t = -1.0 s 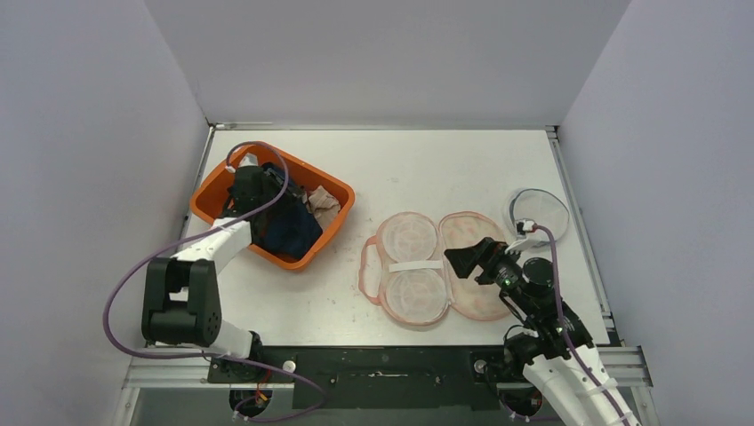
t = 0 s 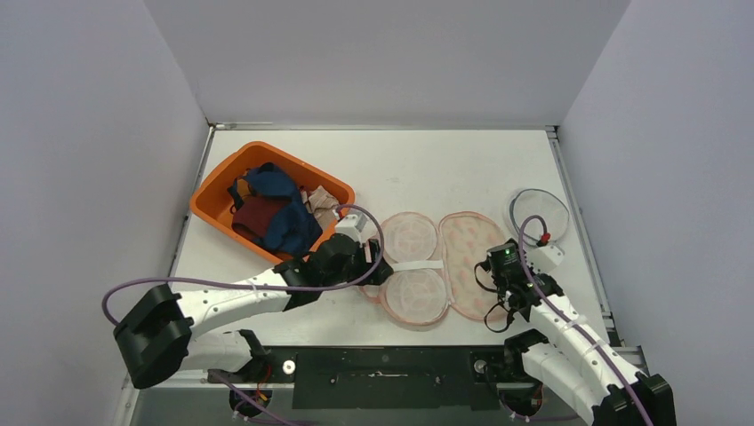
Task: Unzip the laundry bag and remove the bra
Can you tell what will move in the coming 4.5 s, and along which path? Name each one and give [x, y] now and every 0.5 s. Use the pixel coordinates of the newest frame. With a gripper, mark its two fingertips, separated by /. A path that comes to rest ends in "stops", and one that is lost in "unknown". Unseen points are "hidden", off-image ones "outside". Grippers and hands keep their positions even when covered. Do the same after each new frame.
pink patterned mesh laundry bag: [439, 268] [438, 267] [435, 263] [432, 261] [431, 260] [430, 259] [430, 257] [415, 254] [407, 254] [407, 255]
robot's left gripper: [372, 269]/[391, 270] [370, 280]/[390, 280] [377, 274]/[396, 274] [377, 267]/[394, 266] [378, 267]/[394, 266] [379, 268]/[396, 267] [387, 258]/[404, 259] [370, 240]/[390, 239] [328, 243]/[352, 239] [308, 237]/[340, 230]
robot's right gripper: [494, 264]/[517, 288] [495, 272]/[514, 300] [497, 278]/[501, 284] [494, 269]/[513, 296] [496, 281]/[502, 291] [500, 280]/[500, 280] [482, 253]/[483, 253] [424, 251]/[424, 251] [383, 288]/[408, 267] [425, 240]/[459, 242]

